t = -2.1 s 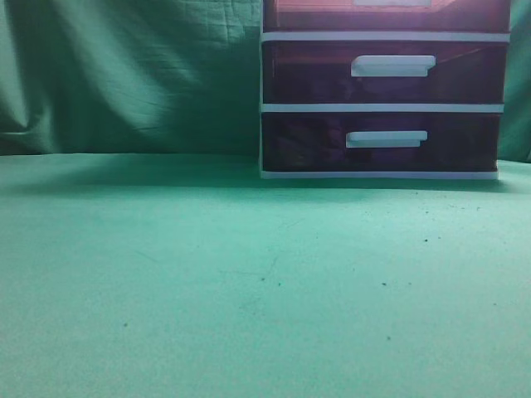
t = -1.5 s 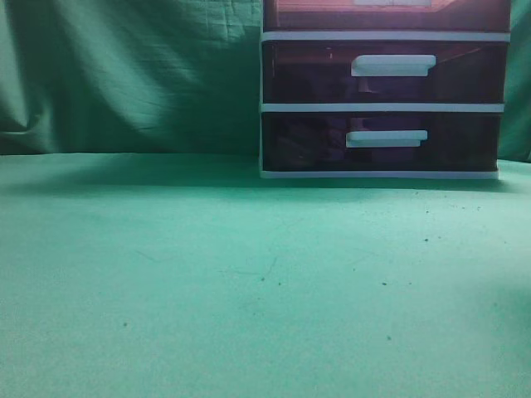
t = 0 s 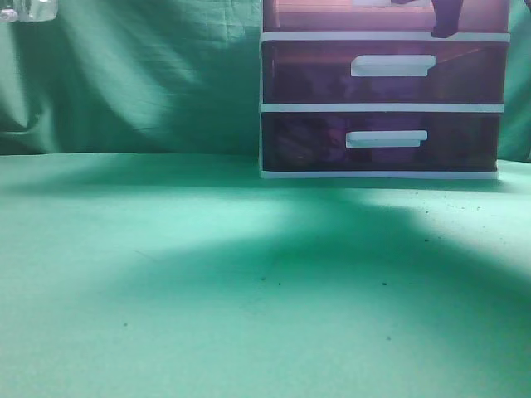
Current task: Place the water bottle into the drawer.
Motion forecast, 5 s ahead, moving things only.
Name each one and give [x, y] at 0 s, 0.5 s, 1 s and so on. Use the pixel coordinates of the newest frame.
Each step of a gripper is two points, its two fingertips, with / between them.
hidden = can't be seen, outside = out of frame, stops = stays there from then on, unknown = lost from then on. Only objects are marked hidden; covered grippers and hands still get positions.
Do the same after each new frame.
clear plastic water bottle: [29, 7] [28, 9] [27, 10] [27, 10] [27, 10] hidden hidden hidden [288, 8] [300, 7] [344, 8]
translucent purple drawer with white handle: [386, 10] [390, 8] [395, 5] [399, 3] [399, 3] [397, 3] stops

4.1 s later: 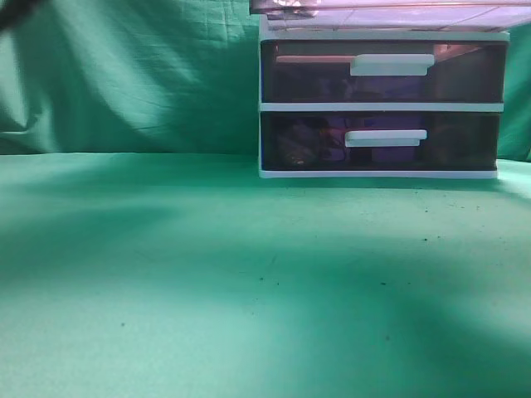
clear plastic water bottle: [290, 7] [302, 7] [355, 9] [398, 11] [392, 13] [379, 16] [367, 19] stops
translucent purple drawer with white handle: [395, 4] [394, 5] [393, 5] [390, 6] [386, 7] [383, 9] stops
right gripper: outside outside outside outside outside outside [382, 3]/[425, 32] [382, 2]/[416, 24] outside outside outside

